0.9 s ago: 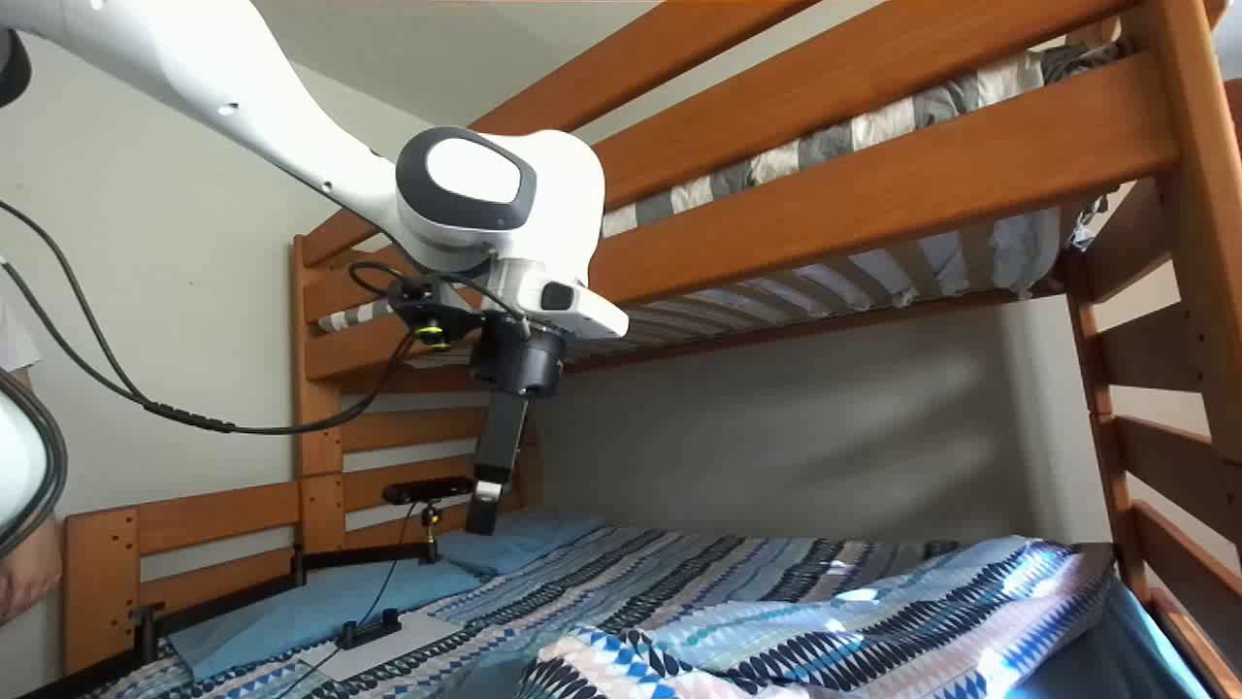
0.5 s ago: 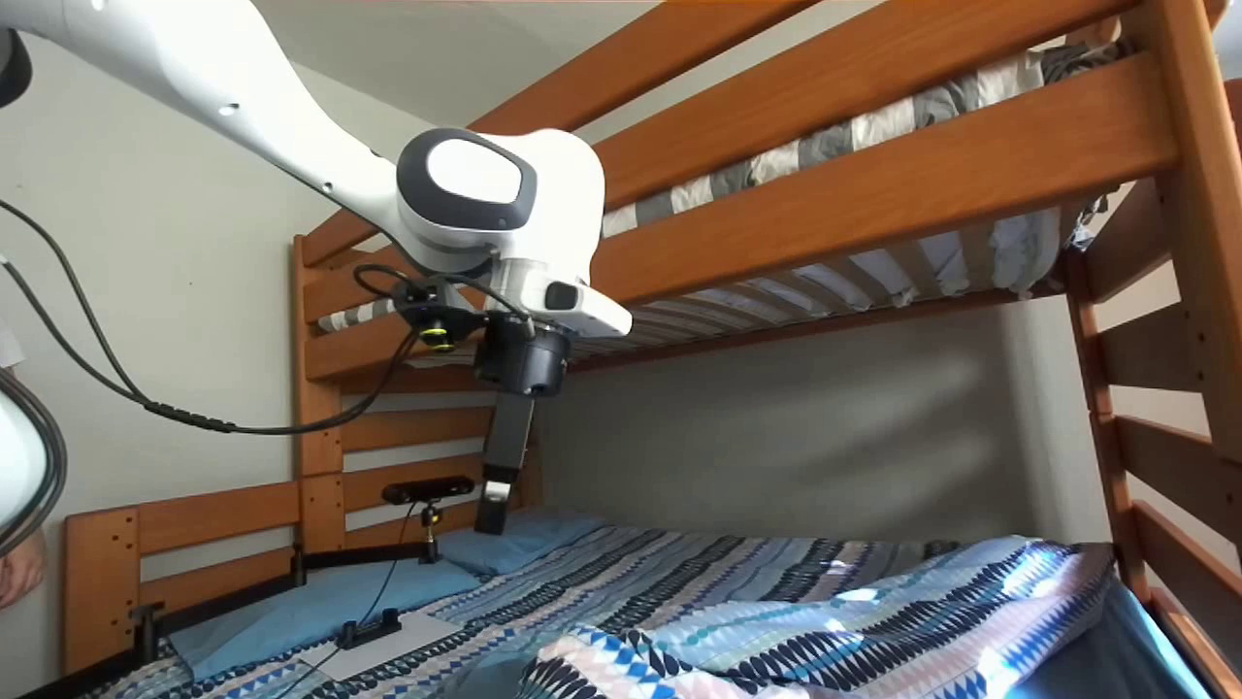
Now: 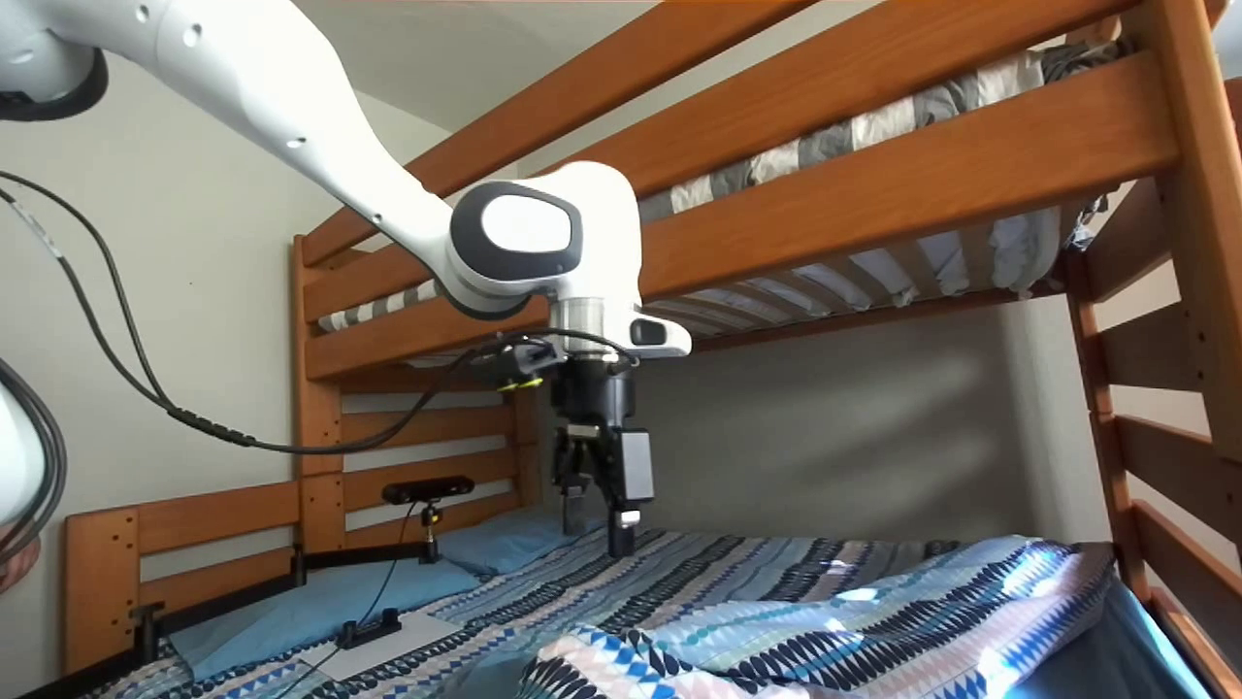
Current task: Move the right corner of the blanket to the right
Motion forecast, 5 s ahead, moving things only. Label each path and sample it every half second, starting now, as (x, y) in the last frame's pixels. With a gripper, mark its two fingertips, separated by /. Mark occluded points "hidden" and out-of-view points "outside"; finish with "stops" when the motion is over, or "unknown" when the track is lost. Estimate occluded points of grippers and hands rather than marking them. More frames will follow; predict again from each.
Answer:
gripper: (619, 554)/(577, 536) (743, 614)/(664, 588) (767, 694)/(680, 651) outside/(642, 671) outside/(643, 638) outside/(674, 657) outside/(676, 689) outside outside outside (710, 653)/(706, 650)

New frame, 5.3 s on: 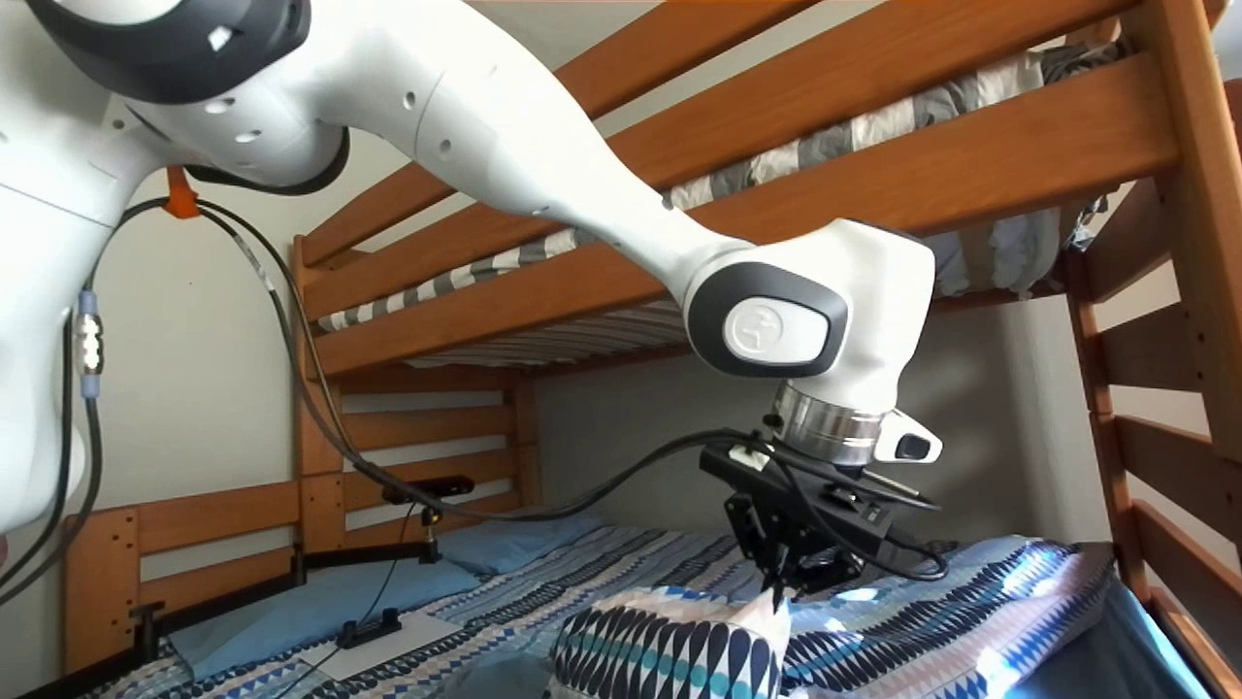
gripper: (773, 614)/(768, 611) (786, 617)/(782, 614) (968, 652)/(961, 648) outside outside outside outside outside outside outside outside

